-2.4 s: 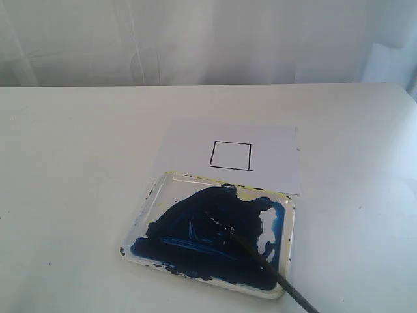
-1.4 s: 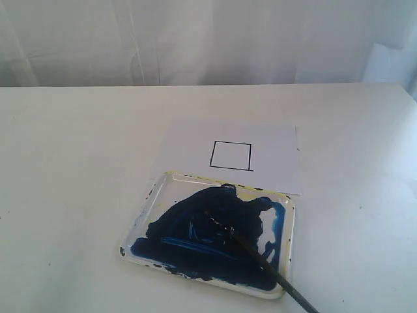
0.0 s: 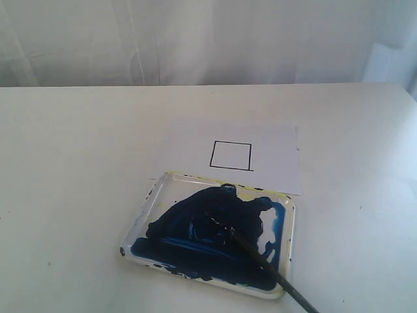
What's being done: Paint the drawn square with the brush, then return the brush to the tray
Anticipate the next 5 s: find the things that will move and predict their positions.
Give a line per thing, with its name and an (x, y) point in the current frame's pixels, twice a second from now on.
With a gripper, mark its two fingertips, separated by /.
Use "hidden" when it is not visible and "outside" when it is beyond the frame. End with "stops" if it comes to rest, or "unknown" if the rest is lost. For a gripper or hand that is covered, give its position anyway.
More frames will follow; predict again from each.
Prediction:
robot's left gripper: outside (35, 127)/(38, 127) (64, 127)/(65, 127) (77, 130)/(79, 130) (114, 125)/(127, 130) (135, 118)/(151, 134) (173, 128)/(182, 146) (176, 134)/(184, 152) stops
robot's right gripper: outside outside (416, 108)/(416, 108) (385, 122)/(407, 117) (377, 140)/(400, 135) (345, 171)/(375, 165) (340, 176)/(369, 171) (334, 187)/(363, 183) (314, 209)/(341, 202) (305, 246)/(330, 233) (314, 292)/(339, 273)

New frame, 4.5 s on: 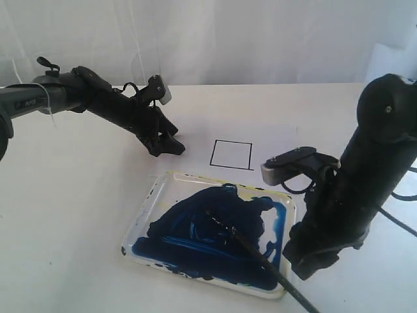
long black paintbrush: (266, 265) (266, 265) (266, 265) (266, 265) (266, 265) (264, 266) (267, 267) (308, 246) (333, 176) (322, 139) (302, 133)
robot's right gripper: (305, 246)/(330, 233) (314, 292)/(339, 273) (300, 284)/(326, 268) (296, 278)/(322, 264) (291, 287)/(314, 275) (296, 288)/(305, 282) (301, 288)/(307, 284) (337, 262)/(342, 256) (393, 168)/(399, 162) (370, 136)/(373, 130) (344, 122)/(346, 117)

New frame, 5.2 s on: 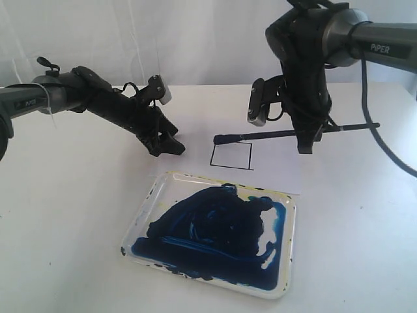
long black paintbrush: (296, 132) (296, 138) (297, 138) (293, 136) (299, 136) (304, 133) (308, 133) (314, 139) (323, 141) (332, 140) (329, 144)
robot's right gripper: (343, 126)/(344, 120) (342, 132)/(343, 127) (342, 132)/(344, 126) (337, 128)/(339, 123) (347, 132)/(348, 126) (352, 130)/(353, 124) (351, 126)/(352, 121) (360, 139)/(362, 133) (376, 144)/(377, 138) (380, 138)/(382, 132) (371, 140)/(373, 135)

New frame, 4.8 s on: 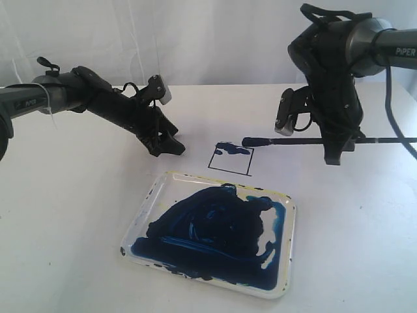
long black paintbrush: (332, 141) (324, 148) (320, 154) (328, 149) (333, 142) (332, 145) (329, 144) (322, 144) (317, 144) (318, 144) (326, 144)
robot's right gripper: (378, 139)/(380, 133) (360, 145)/(362, 140) (363, 153)/(365, 147) (373, 149)/(375, 143) (377, 137)/(379, 131) (378, 142)/(380, 136) (382, 143)/(384, 137) (366, 140)/(368, 134) (359, 141)/(362, 136) (362, 143)/(364, 137) (374, 142)/(376, 136)

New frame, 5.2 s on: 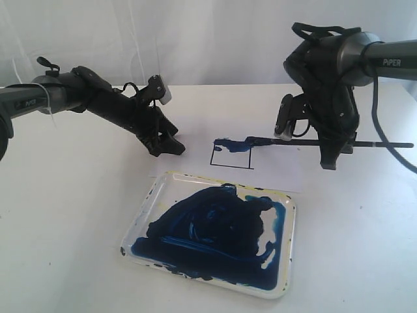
long black paintbrush: (330, 143) (317, 147) (304, 151) (292, 153) (295, 151) (300, 146) (296, 140) (294, 142) (295, 149) (295, 154) (295, 156)
robot's right gripper: (376, 142)/(378, 136) (356, 133)/(358, 127) (347, 149)/(349, 144) (336, 153)/(338, 148) (343, 147)/(344, 141) (346, 145)/(347, 140) (341, 131)/(342, 125) (341, 140)/(342, 134) (345, 138)/(346, 132) (348, 151)/(349, 145) (341, 158)/(342, 153)

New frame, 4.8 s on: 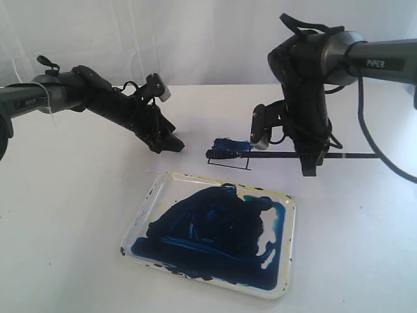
long black paintbrush: (295, 155) (295, 158) (305, 155) (303, 152) (298, 152) (302, 149) (312, 145) (321, 142) (331, 143) stops
white paper with drawn square: (228, 153) (229, 151) (231, 148) (232, 147) (232, 146) (233, 144) stops
robot's right gripper: (343, 151)/(344, 146) (342, 154)/(343, 149) (353, 153)/(354, 147) (365, 146)/(365, 140) (342, 148)/(342, 142) (356, 146)/(357, 140) (361, 142)/(362, 136) (369, 138)/(370, 132) (378, 147)/(379, 141) (384, 144)/(386, 137) (385, 143)/(386, 137)

